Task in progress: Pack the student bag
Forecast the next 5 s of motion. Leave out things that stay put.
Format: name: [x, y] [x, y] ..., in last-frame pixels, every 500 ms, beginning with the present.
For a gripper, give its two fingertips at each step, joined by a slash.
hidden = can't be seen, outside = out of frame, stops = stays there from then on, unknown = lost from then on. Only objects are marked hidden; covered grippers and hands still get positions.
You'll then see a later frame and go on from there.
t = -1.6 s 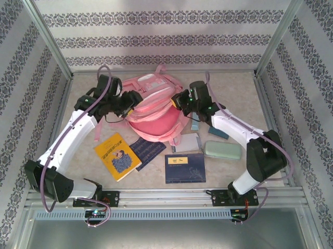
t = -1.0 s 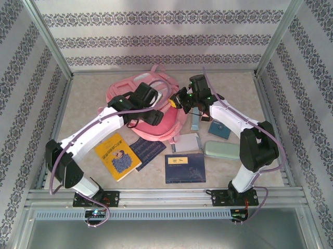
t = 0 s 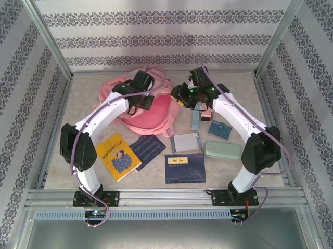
pink backpack: [140, 102] [141, 102] [142, 102] [141, 101] [138, 101] [137, 104] [138, 109] [139, 109] [142, 105] [141, 103] [141, 100]
slim light blue box: [195, 118] [195, 118] [195, 118] [193, 117] [190, 103] [184, 91] [175, 103] [180, 106] [164, 103] hidden hidden
robot's left gripper: [144, 102]/[145, 102] [146, 91]/[147, 91] [145, 92]/[145, 92] [142, 92]/[143, 92] [138, 90]/[138, 90] [142, 91]/[143, 91] [152, 95]/[152, 95] [150, 91]/[151, 91] [153, 84]/[153, 84] [154, 78]/[154, 78] [148, 73]/[149, 72]
robot's right gripper: [172, 96]/[177, 101] [190, 113]/[209, 117] [189, 119]/[204, 122] [187, 117]/[195, 118] [188, 108]/[194, 109] [172, 83]/[177, 86] [170, 101]/[175, 103] [174, 104]/[179, 107] [158, 100]/[162, 103] [141, 90]/[150, 98] [155, 80]/[166, 86]

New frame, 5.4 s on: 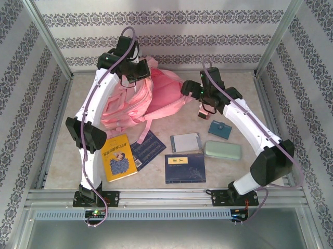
pink backpack: [141, 98] [140, 98] [139, 98] [138, 98] [138, 98] [138, 98] [148, 96] [152, 95] stops
small pink box: [207, 110] [206, 110] [206, 110] [205, 109] [204, 103] [201, 83] [174, 92] hidden hidden hidden hidden
robot's left gripper: [147, 75]/[147, 75] [146, 76]/[146, 76] [145, 79]/[145, 79] [145, 79]/[145, 79] [145, 79]/[145, 79] [146, 80]/[146, 79] [155, 77]/[155, 77] [157, 75]/[157, 75] [155, 73]/[155, 73] [153, 73]/[154, 73] [151, 75]/[151, 75]
robot's right gripper: [186, 89]/[203, 95] [203, 108]/[218, 115] [199, 107]/[214, 116] [197, 106]/[210, 114] [200, 105]/[209, 111] [194, 82]/[204, 88] [162, 91]/[172, 96] [150, 95]/[164, 101] [174, 85]/[192, 88] [193, 109]/[210, 113] [212, 123]/[230, 130]

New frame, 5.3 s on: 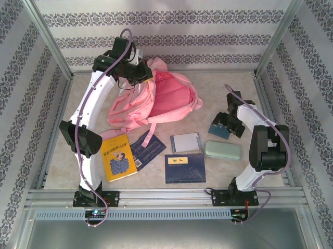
teal wallet: [220, 130] [220, 130] [217, 129] [217, 129] [217, 129] [214, 132] [211, 134] [213, 132] [217, 129] stops
robot's right gripper: [218, 125]/[234, 134] [218, 121]/[231, 132] [210, 125]/[226, 131] [214, 118]/[229, 126] [213, 118]/[226, 128] [208, 125]/[222, 135] [201, 126]/[214, 131] [195, 125]/[206, 131] [203, 116]/[213, 123] [203, 119]/[216, 119] [207, 127]/[217, 127]

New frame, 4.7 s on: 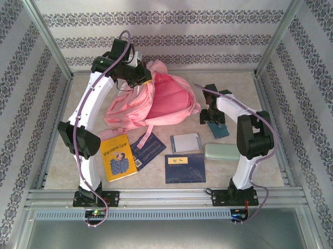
teal wallet: [218, 129] [219, 128] [219, 123] [212, 107] [187, 92] [162, 91] hidden hidden hidden hidden hidden
mint green pencil case: [223, 151] [223, 151] [223, 151] [223, 151] [223, 151] [223, 151] [223, 151] [223, 151] [223, 151] [222, 149] [222, 144]
robot's left gripper: [150, 79]/[151, 79] [150, 79]/[150, 79] [149, 79]/[149, 79] [148, 79]/[149, 79] [148, 78]/[149, 78] [150, 77]/[150, 77] [147, 75]/[147, 75] stops
robot's right gripper: [205, 123]/[218, 123] [210, 126]/[217, 125] [213, 121]/[213, 121] [218, 101]/[219, 101] [187, 81]/[187, 81] [154, 85]/[158, 90] [157, 75]/[167, 86] [181, 101]/[196, 107] [214, 141]/[223, 159] [219, 141]/[222, 159] [218, 139]/[223, 153]

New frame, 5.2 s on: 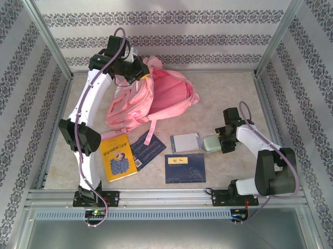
pink backpack: [147, 94] [147, 94] [151, 95] [165, 101] [163, 100] [161, 97] [160, 94] [151, 94] [149, 97] stops
mint green pencil case: [221, 141] [221, 120] [210, 89] [184, 79] [176, 93] [174, 96] [172, 93] [164, 95] hidden hidden hidden
robot's left gripper: [148, 74]/[149, 73] [149, 73]/[150, 73] [155, 75]/[155, 75] [167, 78]/[167, 78] [167, 77]/[167, 77] [166, 76]/[166, 75] [160, 70]/[160, 70] [162, 74]/[164, 73] [146, 74]/[155, 70] [105, 140]/[119, 130] [104, 169]/[116, 155]
robot's right gripper: [219, 136]/[223, 149] [219, 113]/[224, 125] [207, 82]/[214, 92] [180, 75]/[189, 83] [168, 85]/[181, 96] [168, 86]/[182, 97] [173, 83]/[189, 89] [184, 115]/[199, 118] [173, 125]/[188, 125] [150, 136]/[163, 134] [149, 139]/[163, 139]

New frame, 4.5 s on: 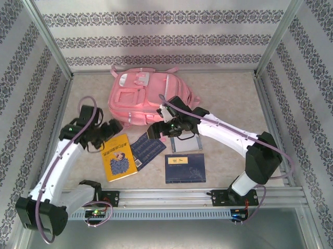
yellow book: [118, 158] [118, 158] [118, 158] [125, 152] [131, 148] [132, 147] [133, 147] [133, 147] [135, 142] [148, 121] [161, 100]
robot's left gripper: [106, 139]/[120, 129] [103, 168]/[116, 154] [105, 169]/[116, 157] [110, 166]/[118, 158] [122, 158]/[129, 151] [123, 158]/[128, 152] [124, 158]/[128, 155] [125, 157]/[127, 155] [123, 156]/[128, 152] [119, 134]/[128, 125] [137, 107]/[147, 102]
robot's right gripper: [150, 136]/[163, 134] [149, 139]/[163, 139] [148, 146]/[161, 146] [141, 145]/[152, 146] [137, 146]/[148, 145] [138, 138]/[149, 137] [136, 141]/[147, 141] [136, 143]/[145, 144] [140, 147]/[142, 148] [150, 139]/[152, 139] [169, 105]/[170, 105]

